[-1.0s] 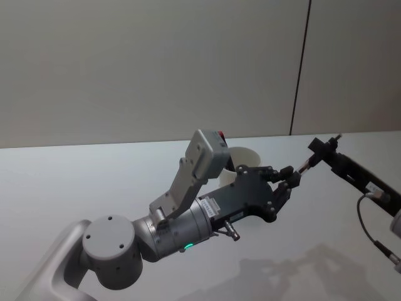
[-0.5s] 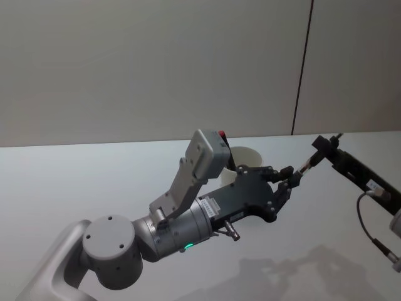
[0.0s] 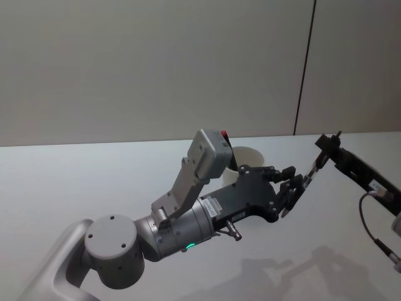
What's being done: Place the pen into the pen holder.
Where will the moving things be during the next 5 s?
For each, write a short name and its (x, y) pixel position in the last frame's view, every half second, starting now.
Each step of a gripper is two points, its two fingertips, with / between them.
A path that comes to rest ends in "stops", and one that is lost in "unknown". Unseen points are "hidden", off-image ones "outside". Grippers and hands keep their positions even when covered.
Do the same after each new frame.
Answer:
black pen: (311, 174) (315, 173) (319, 164) (322, 153) (318, 140) (306, 132) (295, 131) (284, 130) (276, 127) (268, 126) (259, 129)
robot's left gripper: (291, 173)/(295, 179) (287, 165)/(304, 186) (280, 159)/(310, 194) stops
robot's right gripper: (320, 140)/(324, 142) (320, 140)/(324, 142) (326, 136)/(331, 138) (330, 123)/(336, 122) (318, 110)/(323, 108) (303, 104)/(308, 101) (290, 102)/(294, 98) (278, 102)/(282, 99) (270, 99)/(273, 96) (263, 97)/(266, 94) (256, 101)/(259, 98)

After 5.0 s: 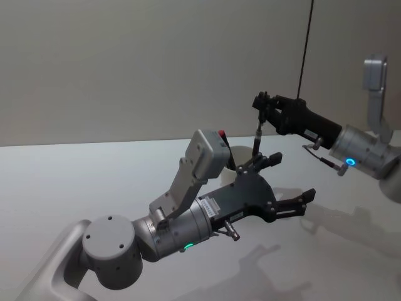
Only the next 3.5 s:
black pen: (259, 129) (258, 159) (236, 161) stops
robot's right gripper: (256, 101)/(259, 98) (246, 104)/(253, 97) (239, 109)/(255, 93) (246, 106)/(264, 87) (261, 110)/(281, 92) (285, 124)/(307, 106) (306, 135)/(331, 118) (315, 140)/(341, 124)

